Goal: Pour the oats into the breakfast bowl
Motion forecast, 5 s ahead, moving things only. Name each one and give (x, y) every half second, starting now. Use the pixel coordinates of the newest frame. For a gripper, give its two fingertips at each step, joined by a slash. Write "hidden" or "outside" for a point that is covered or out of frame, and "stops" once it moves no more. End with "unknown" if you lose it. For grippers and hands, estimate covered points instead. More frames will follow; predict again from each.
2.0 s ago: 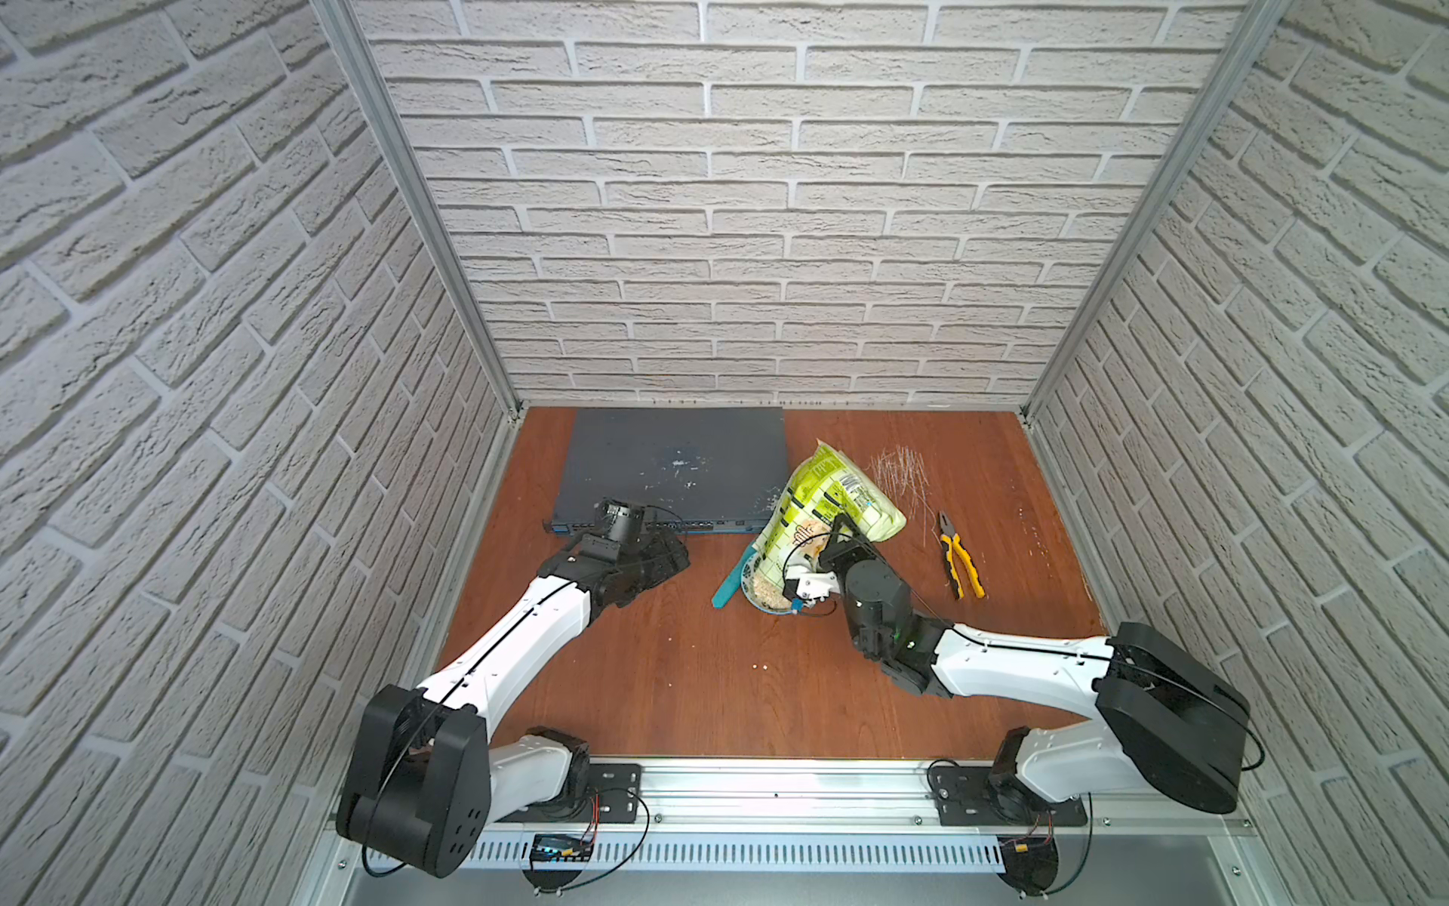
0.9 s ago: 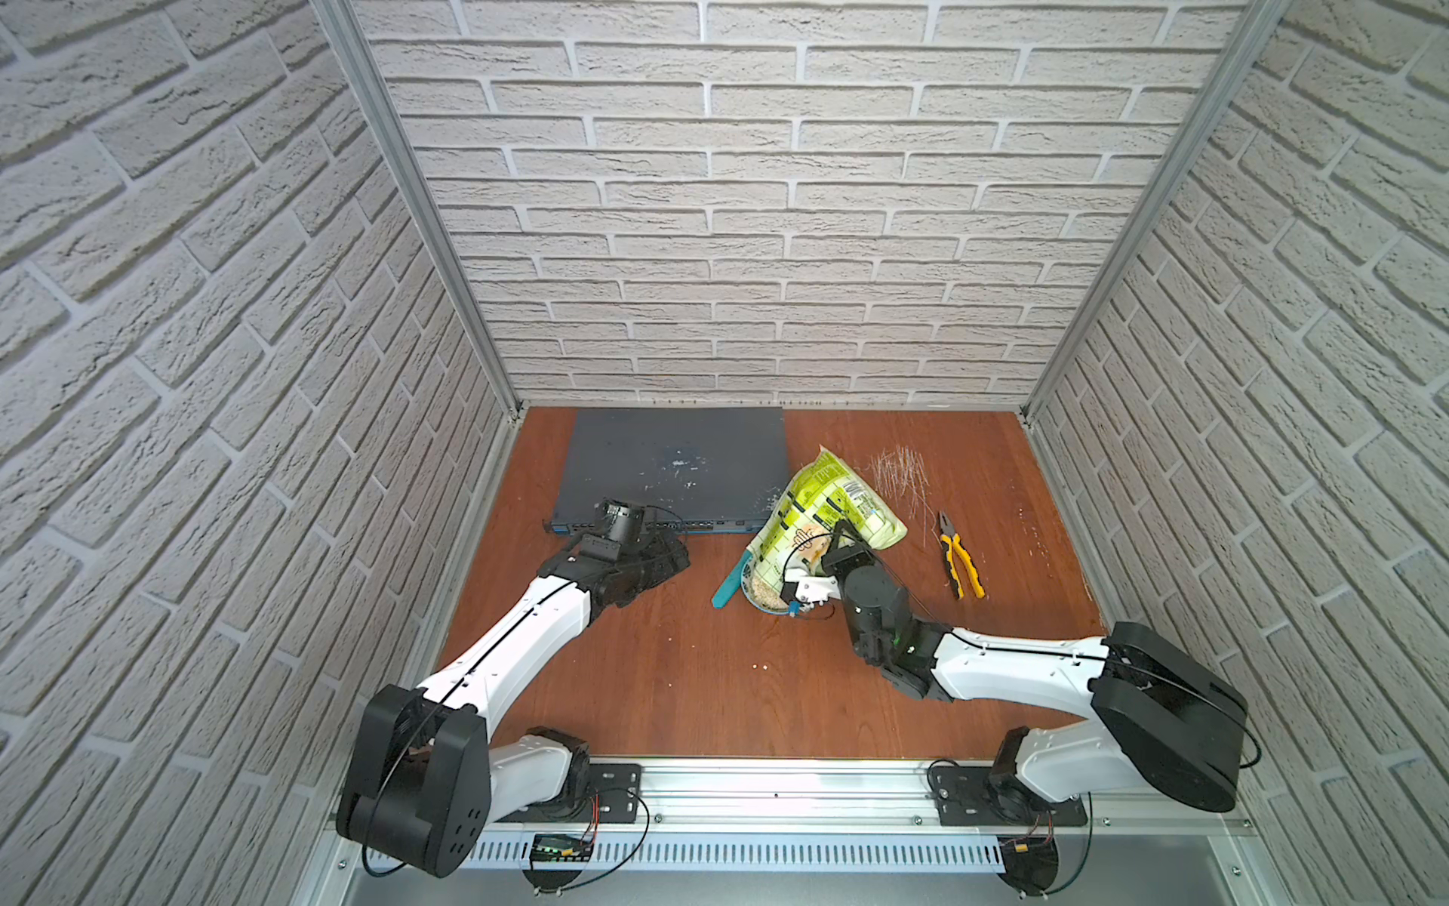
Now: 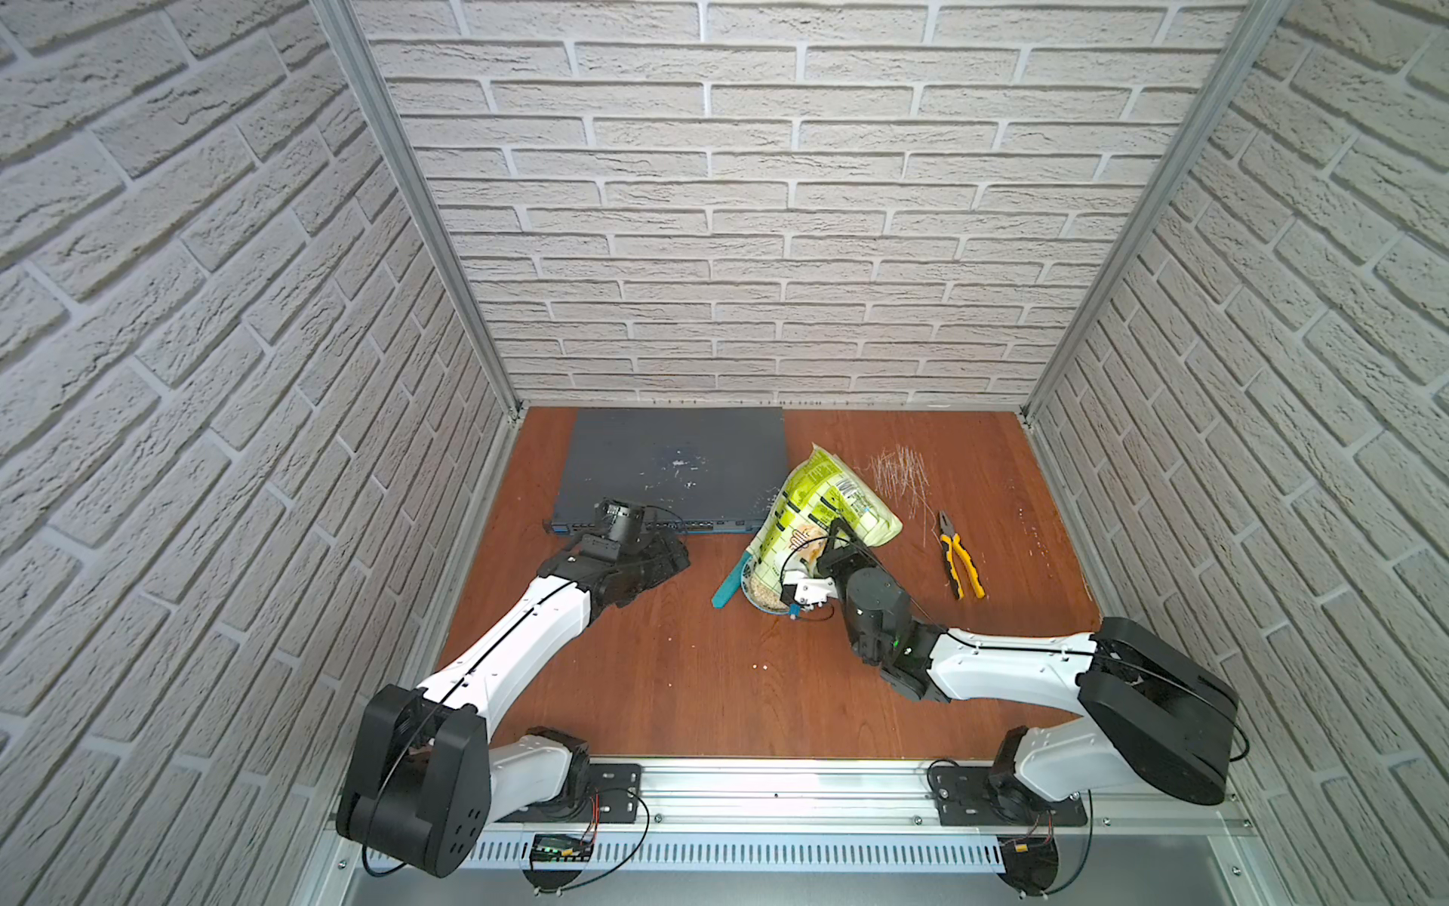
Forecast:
green and yellow oats bag: (820, 516) (823, 515) (824, 514) (828, 511) (829, 513) (829, 516) (837, 516) (850, 525) (857, 534) (859, 541) (867, 545)
robot's right gripper: (840, 525)/(836, 521) (844, 521)/(840, 517) (849, 518)/(846, 514) (850, 520)/(847, 516) (849, 523)/(846, 519) (851, 523)/(847, 518) (859, 523)/(856, 518) (874, 537)/(873, 531) (884, 542)/(885, 536) (888, 547)/(891, 541) (891, 566)/(896, 561)

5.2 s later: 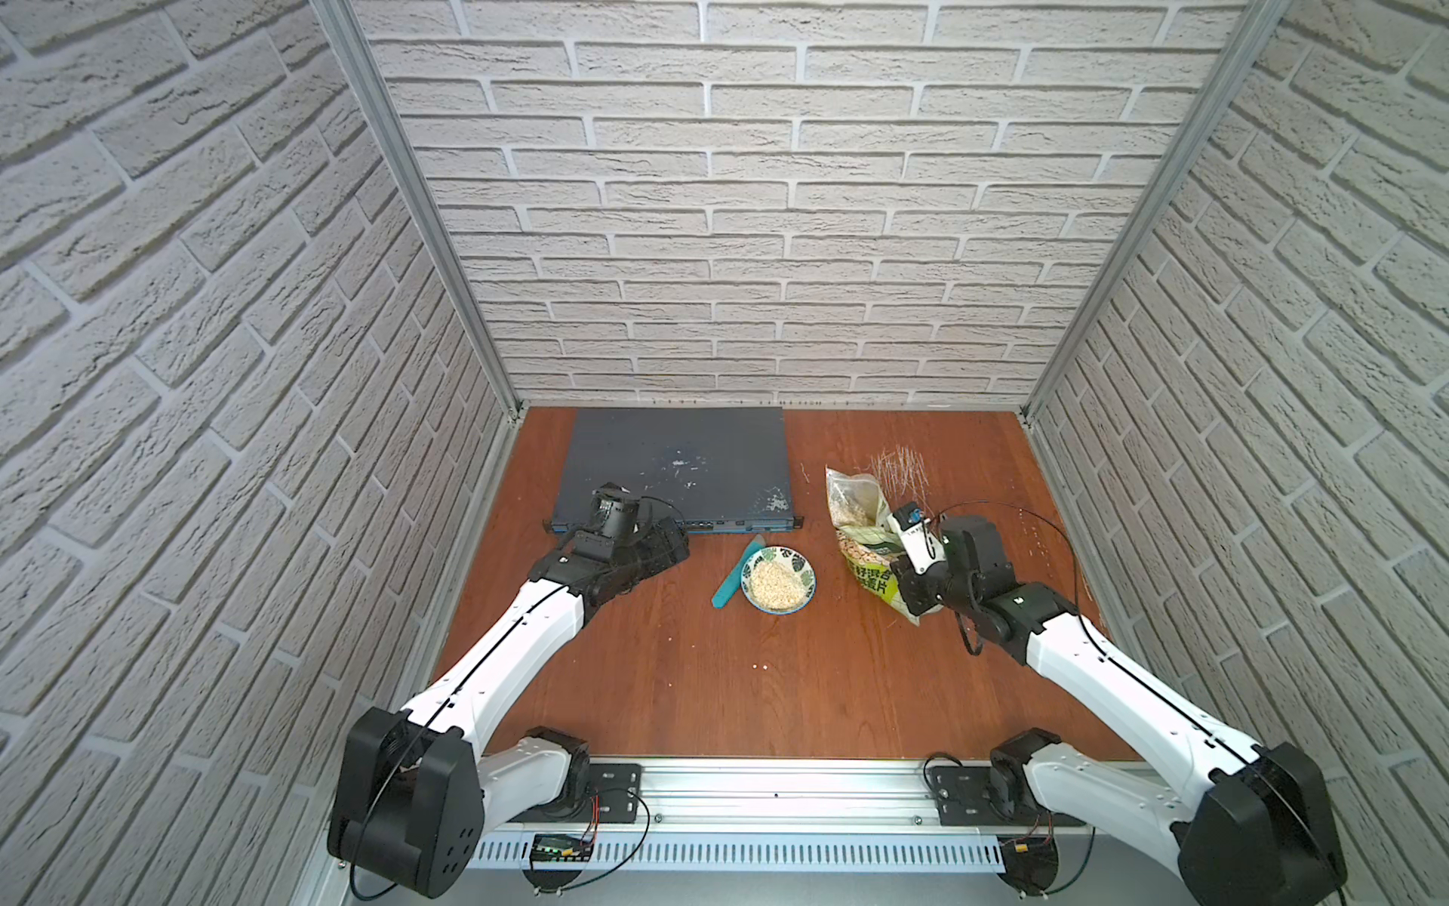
green and yellow oats bag: (872, 546) (863, 554) (869, 564) (883, 590) (877, 606) (861, 613) (831, 621) (825, 619) stops
robot's left gripper: (642, 560)/(685, 538) (644, 529)/(690, 514) (656, 499)/(704, 494) (732, 494)/(763, 532) (793, 535)/(804, 590) (814, 565)/(814, 568) (784, 594)/(784, 595) (783, 590)/(783, 591) (773, 591)/(773, 591) stops
robot's right gripper: (891, 567)/(897, 564) (863, 566)/(887, 552) (886, 549)/(887, 548) (908, 561)/(908, 560) (904, 579)/(904, 578) (899, 585)/(900, 584) (899, 600)/(905, 584) (853, 613)/(861, 564) (857, 590)/(857, 589) (855, 593)/(855, 590) (844, 592)/(845, 591)

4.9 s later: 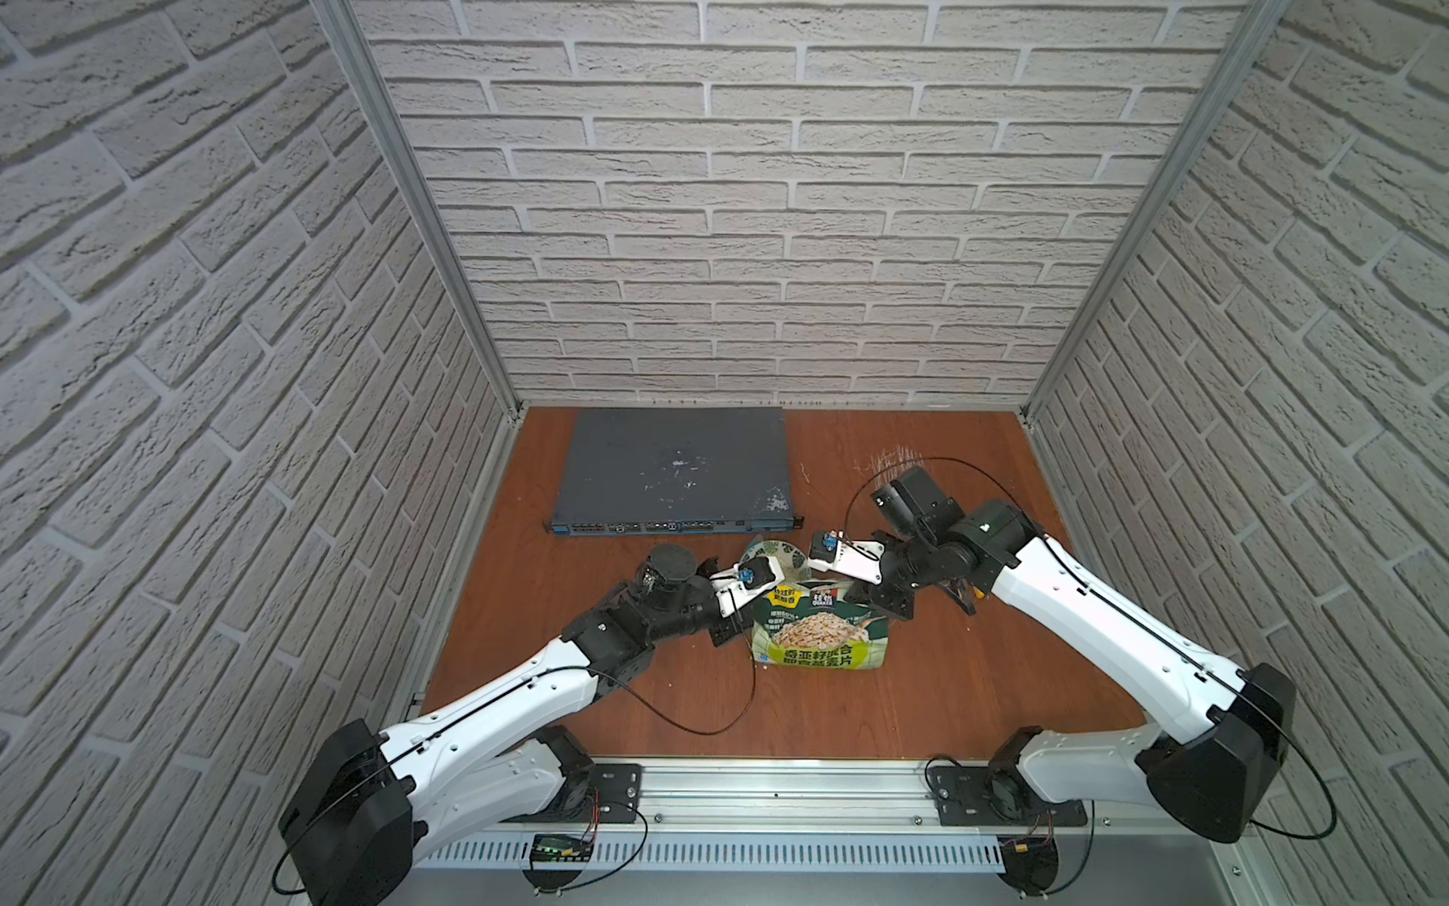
robot's left gripper: (771, 584)/(772, 585) (771, 583)/(771, 584) (769, 583)/(769, 583) (767, 581)/(768, 581) (768, 580)/(768, 581) (765, 580)/(766, 581) (770, 581)/(770, 581) (791, 560)/(800, 584) (783, 568)/(789, 582) (777, 573)/(777, 573) (772, 577)/(772, 578)
robot's right gripper: (847, 599)/(849, 588) (833, 593)/(834, 584) (815, 588)/(816, 580) (803, 587)/(803, 585) (817, 588)/(817, 586) (841, 587)/(842, 583) (864, 589)/(866, 580) (870, 587)/(870, 586) (874, 584)/(874, 583) (848, 594)/(851, 575) (828, 588)/(829, 577)

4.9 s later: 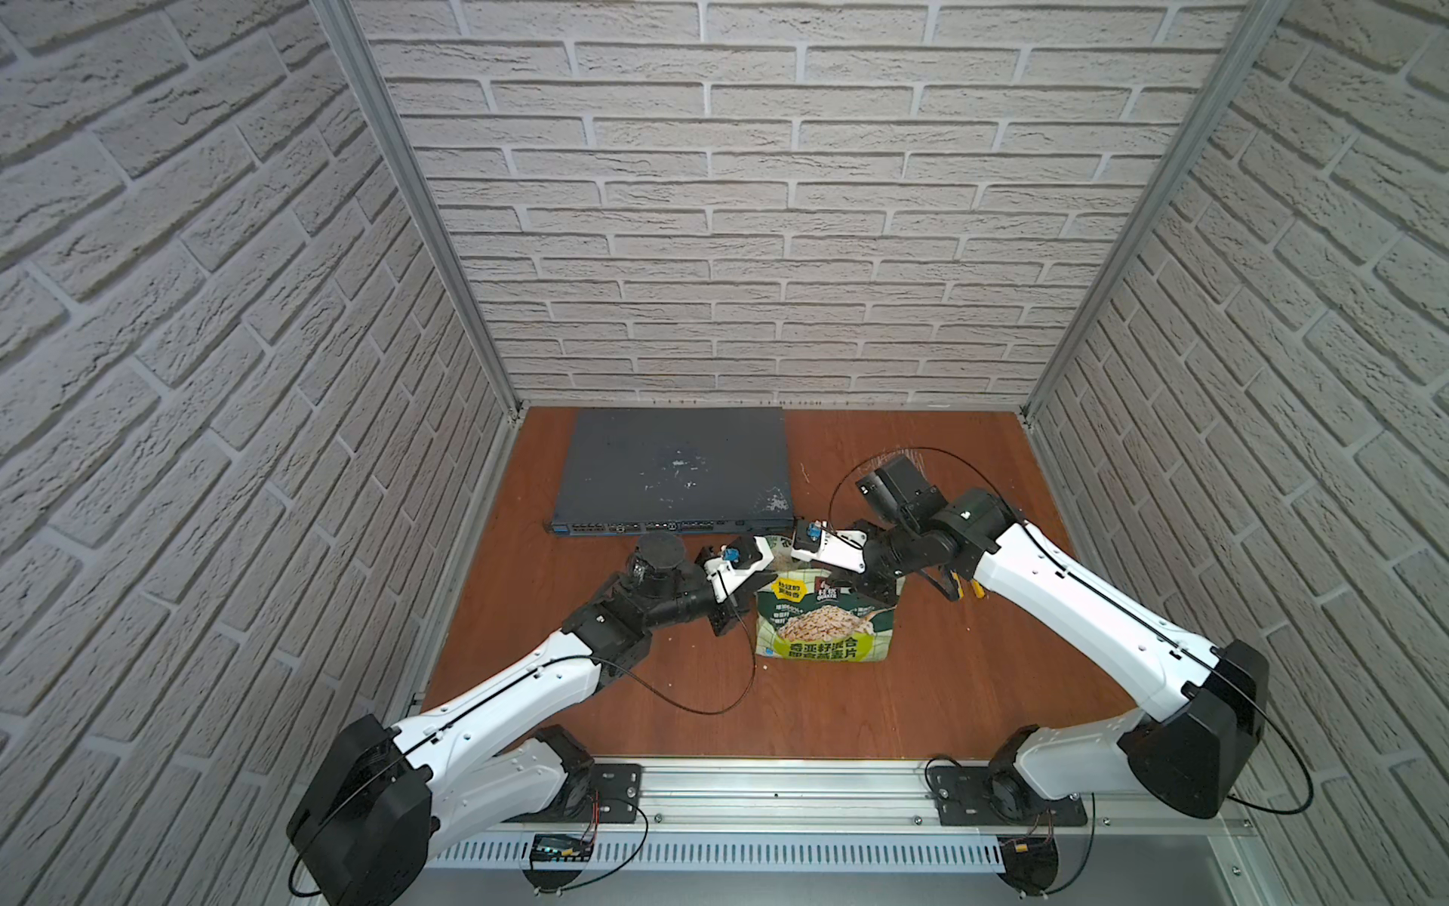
green and yellow oats bag: (824, 614) (822, 609) (822, 609) (820, 607) (818, 607) (819, 607) (859, 591) (888, 576) (890, 573) (888, 571) (879, 564)
robot's left gripper: (774, 576)/(774, 576) (770, 577)/(771, 577) (769, 576)/(769, 576) (768, 575)/(769, 576) (769, 576)/(769, 576) (769, 576)/(769, 576) (748, 550)/(765, 580) (693, 519)/(736, 559) (525, 542)/(587, 525) (492, 574)/(550, 544) (533, 545)/(588, 530)
robot's right gripper: (830, 583)/(830, 582) (813, 581)/(813, 576) (793, 580)/(793, 574) (797, 578)/(799, 563) (837, 569)/(837, 568) (836, 579)/(839, 553) (852, 555)/(852, 554) (886, 531)/(900, 507) (989, 518)/(1030, 524) (950, 548)/(1003, 559) (935, 527)/(986, 533)

